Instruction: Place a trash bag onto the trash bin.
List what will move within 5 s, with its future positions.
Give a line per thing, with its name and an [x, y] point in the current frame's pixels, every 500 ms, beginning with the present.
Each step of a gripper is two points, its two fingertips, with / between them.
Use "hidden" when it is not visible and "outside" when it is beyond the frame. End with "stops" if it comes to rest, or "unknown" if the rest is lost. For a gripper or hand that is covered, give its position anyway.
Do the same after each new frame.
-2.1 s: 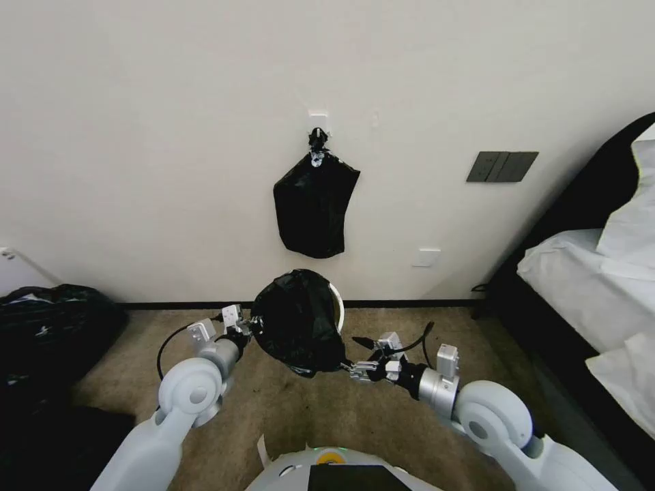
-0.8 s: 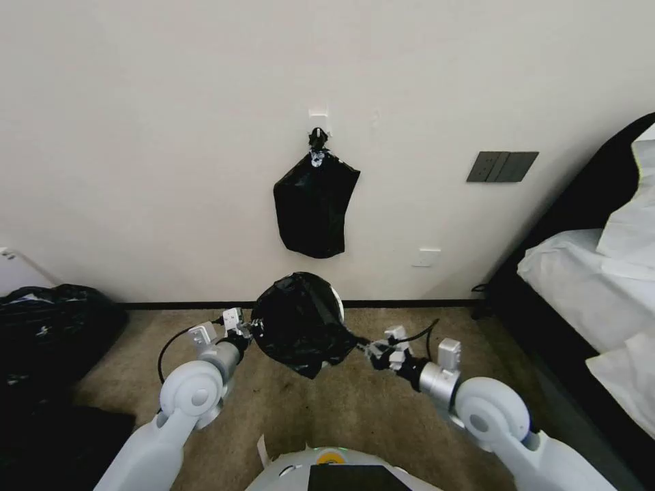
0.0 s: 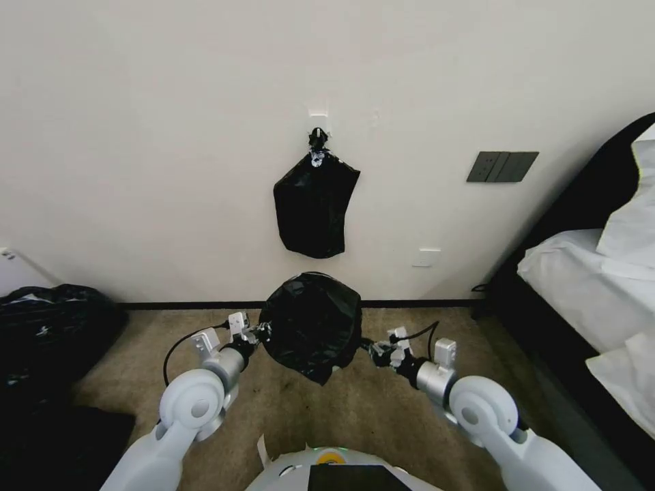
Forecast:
black trash bag: [311, 326] [311, 331] [310, 333] [309, 330] [307, 327] [306, 323] [305, 323] [304, 324] [303, 325] [306, 329] [324, 344]
white trash bin: [310, 324] [311, 327] [310, 329] [309, 327] [307, 324] [306, 321] [305, 321] [304, 322] [303, 323] [306, 327] [324, 342]
robot's left gripper: [272, 317]/[273, 317] [276, 320]/[277, 320] [275, 322]/[276, 321] [270, 315]/[270, 315] [267, 309]/[268, 309] [269, 312]/[270, 312] [270, 313]/[270, 313] [271, 316]/[272, 315] [271, 319]/[271, 318] [264, 313]/[265, 313] [293, 330]/[293, 330]
robot's right gripper: [357, 337]/[357, 337] [349, 349]/[349, 349] [348, 352]/[348, 352] [362, 345]/[352, 349] [355, 360]/[331, 370] [350, 358]/[327, 365] [340, 359]/[330, 362] [332, 365]/[332, 365] [337, 366]/[331, 368] [360, 357]/[341, 365] [340, 339]/[337, 341]

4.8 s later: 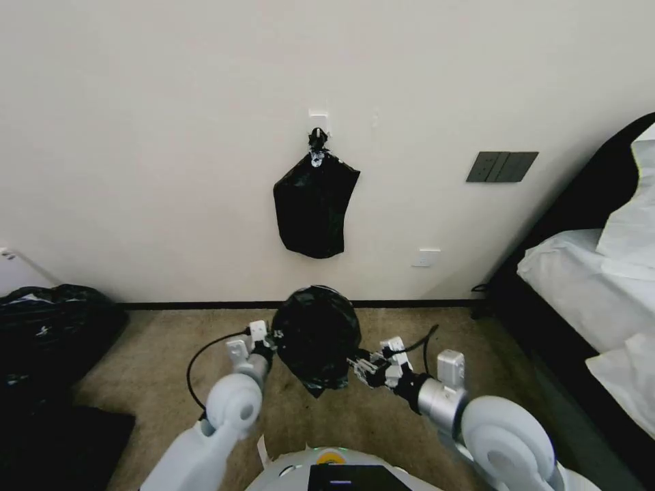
black trash bag: [316, 339] [335, 352] [334, 351] [337, 352] [341, 354] [344, 356] [346, 357] [339, 355] [333, 354] [327, 357] [323, 361]
white trash bin: [316, 337] [335, 350] [334, 349] [337, 351] [341, 353] [344, 355] [346, 356] [339, 353] [333, 352] [327, 356] [322, 360]
robot's left gripper: [278, 323]/[279, 323] [299, 332]/[300, 332] [299, 330]/[300, 330] [302, 332]/[303, 332] [304, 334]/[305, 334] [305, 334]/[306, 334] [307, 334]/[307, 334] [303, 334]/[304, 334] [299, 334]/[299, 334] [286, 339]/[286, 338] [287, 349]/[290, 348]
robot's right gripper: [354, 350]/[343, 354] [336, 337]/[334, 338] [327, 340]/[327, 340] [328, 343]/[328, 343] [324, 347]/[324, 347] [322, 351]/[322, 351] [321, 352]/[321, 352] [319, 350]/[317, 350] [325, 329]/[316, 334] [383, 308]/[355, 315] [423, 307]/[387, 307]

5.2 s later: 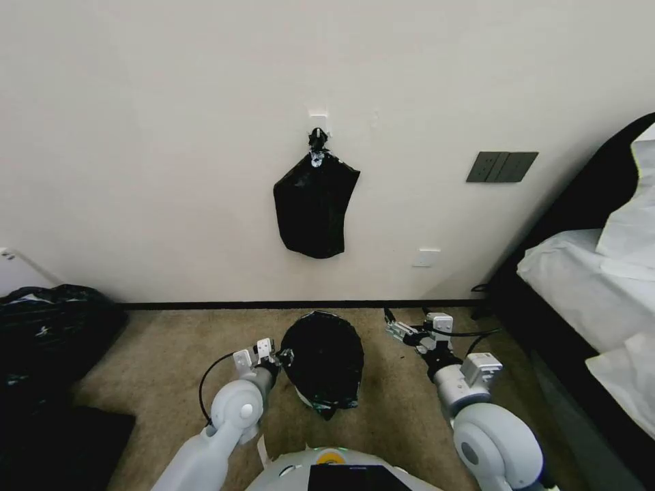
robot's left gripper: [284, 350]/[294, 347] [261, 339]/[288, 337] [229, 315]/[267, 318] [232, 317]/[273, 321] stops
robot's right gripper: [423, 307]/[386, 307] [431, 309]/[395, 306] [476, 313]/[431, 310] [456, 327]/[412, 325] stops

